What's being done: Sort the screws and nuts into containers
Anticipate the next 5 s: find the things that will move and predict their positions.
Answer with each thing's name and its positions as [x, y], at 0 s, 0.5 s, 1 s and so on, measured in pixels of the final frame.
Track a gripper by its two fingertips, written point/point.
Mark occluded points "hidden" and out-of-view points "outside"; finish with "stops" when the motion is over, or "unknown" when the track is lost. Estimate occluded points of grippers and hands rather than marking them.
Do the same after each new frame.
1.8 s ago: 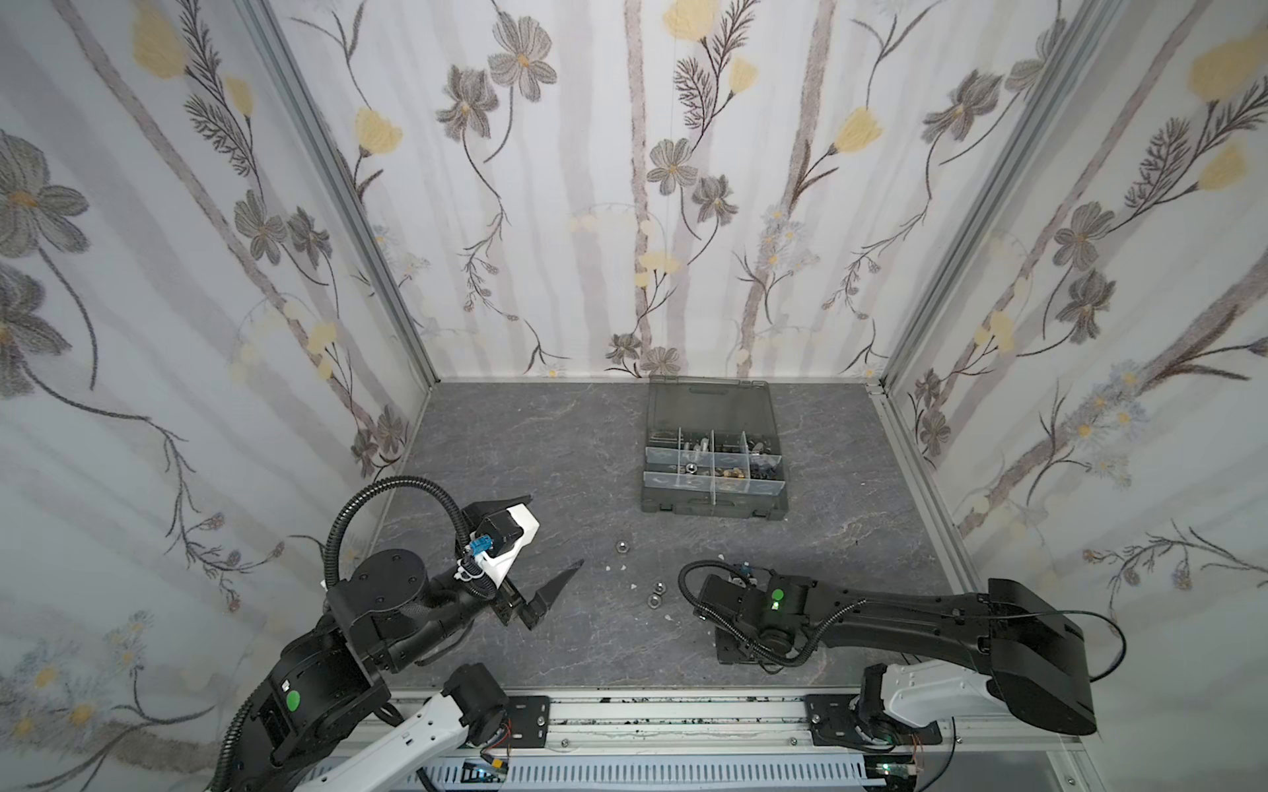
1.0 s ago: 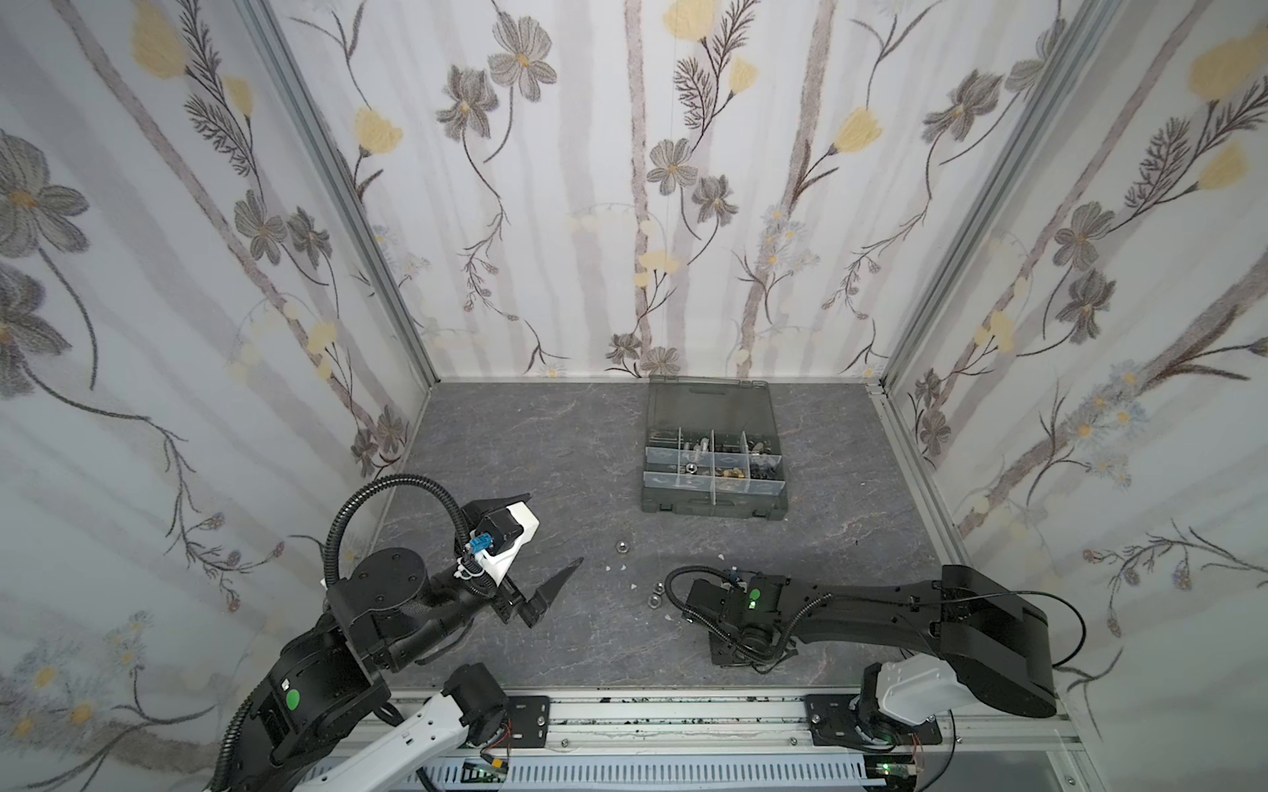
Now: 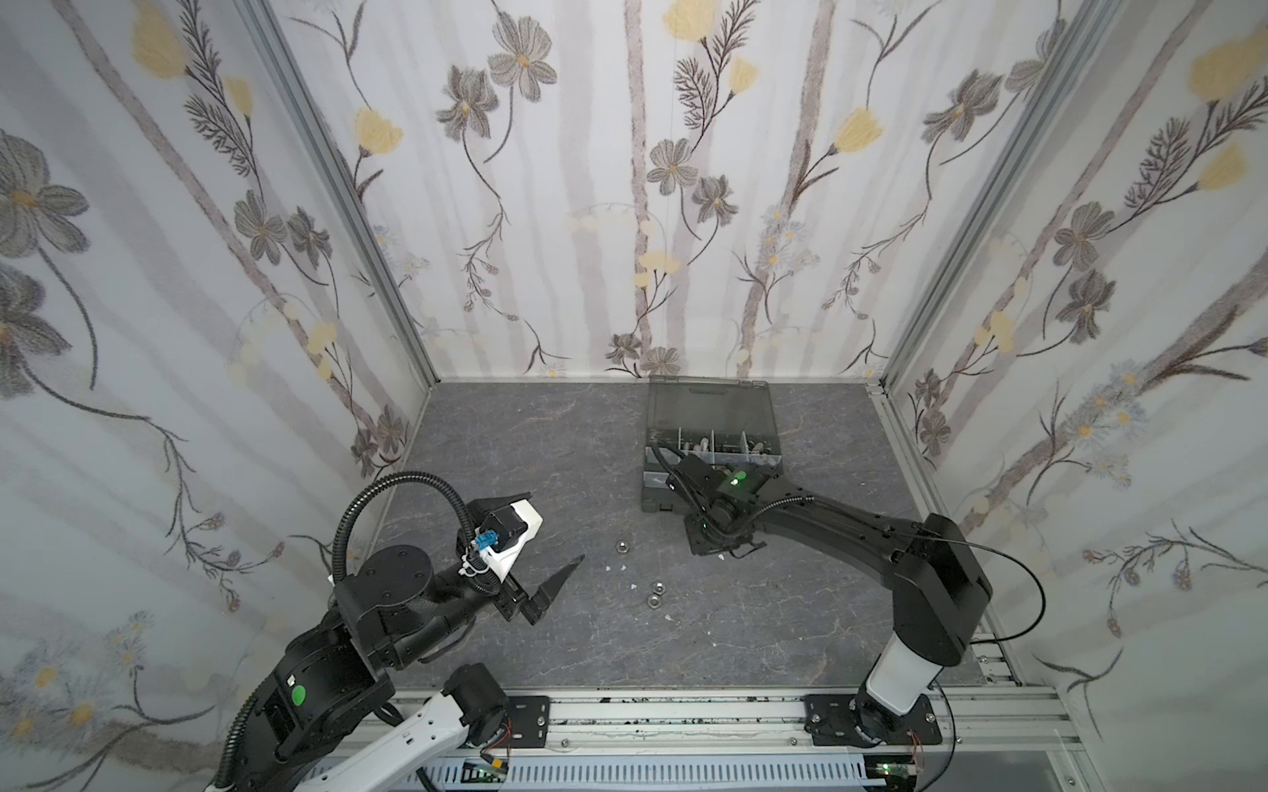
robot's right gripper: [704, 541]/[714, 539] [694, 468]/[702, 466] [689, 468]/[705, 464] [665, 492]/[689, 485] [647, 581]/[673, 576] [649, 592]/[666, 590] [652, 588]/[665, 585] [659, 580]/[667, 578] [684, 475]/[692, 474] [690, 461]/[698, 460] [686, 467]/[703, 463]

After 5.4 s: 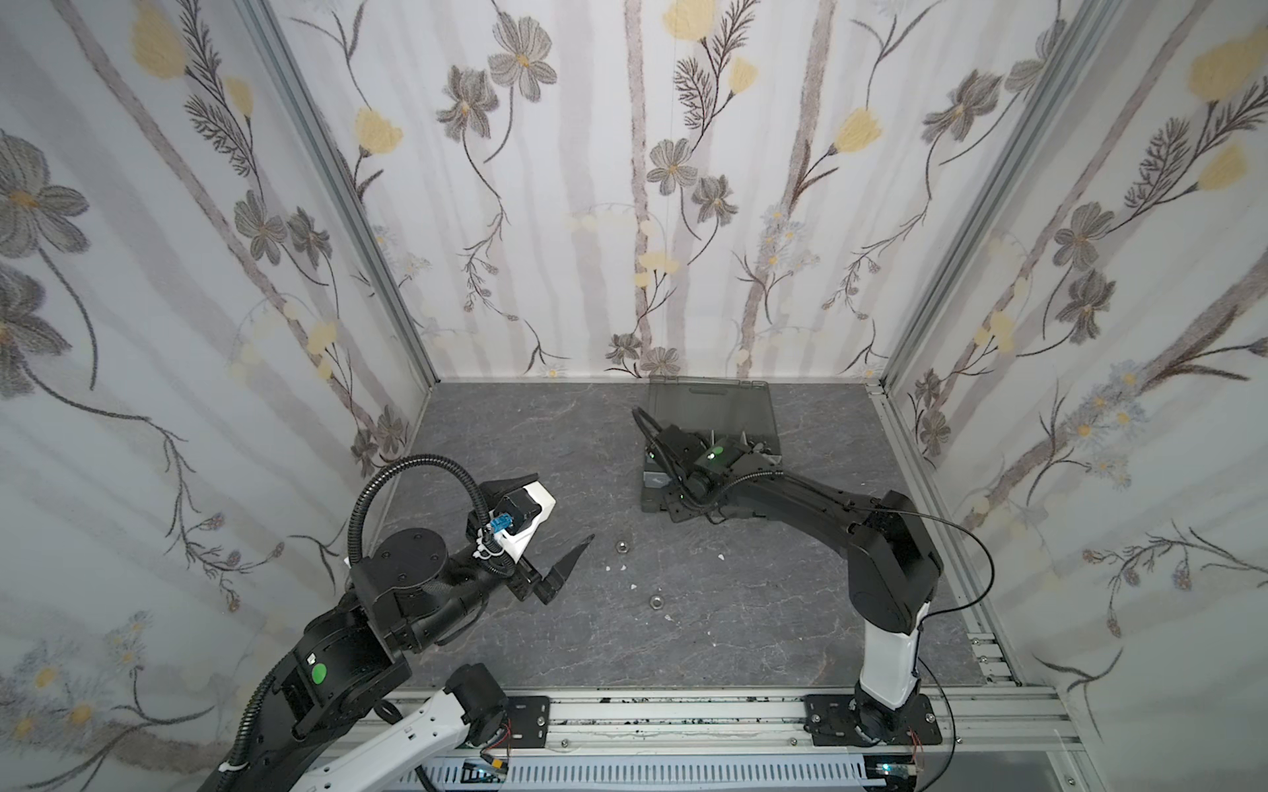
silver hex nut: [654, 600] hidden hidden hidden hidden hidden hidden hidden hidden [688, 447] [688, 447]
robot's right gripper: [676, 507]/[696, 500] [637, 619]/[664, 608] [635, 615]/[661, 603] [645, 606]/[664, 596] [645, 604]/[656, 599] [674, 558]/[683, 554] [693, 469]/[702, 466] [693, 466]/[703, 464] [673, 460]/[691, 454] [614, 534]/[637, 523] [610, 551]/[633, 540]

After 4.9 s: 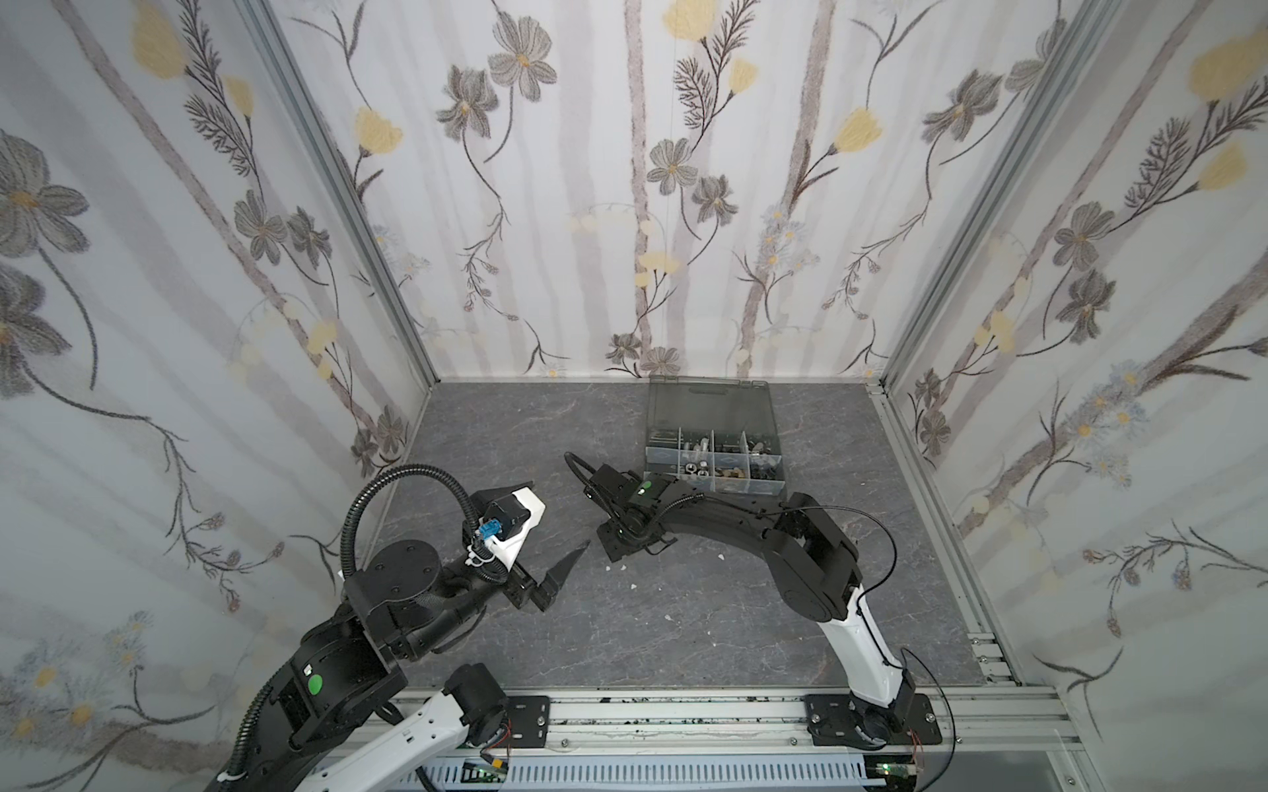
robot's left gripper: [537, 488]/[586, 542] [539, 487]/[588, 542] [542, 483]/[591, 537] [549, 478]/[597, 531] [557, 473]/[604, 526] [556, 469]/[605, 521] [552, 464]/[604, 514] [550, 434]/[607, 473] [483, 405]/[538, 414] [453, 475]/[500, 466] [459, 479]/[503, 470]
robot's right gripper: [609, 550]/[632, 539] [617, 547]/[631, 540] [626, 542]/[634, 538] [667, 483]/[675, 480] [692, 451]/[700, 448] [695, 463]/[702, 460] [692, 465]/[707, 460] [687, 441]/[726, 428] [750, 419]/[801, 410] [814, 439]/[867, 445] [818, 435]/[870, 444]

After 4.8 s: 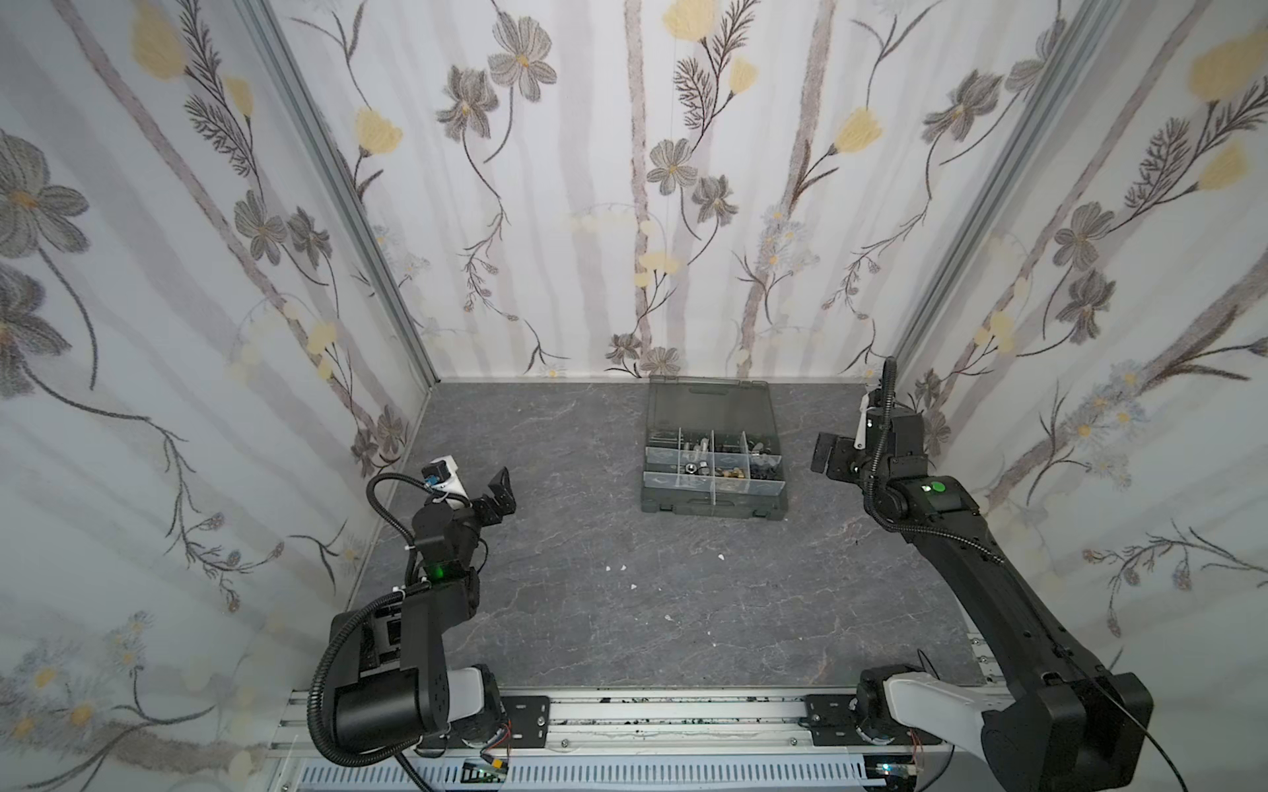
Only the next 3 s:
robot's left gripper: [457, 477]/[502, 469] [470, 480]/[513, 474] [487, 481]/[533, 478] stops
robot's right gripper: [819, 442]/[872, 452] [829, 426]/[883, 435] [830, 470]/[886, 475] [821, 493]/[872, 499] [823, 478]/[874, 485] stops

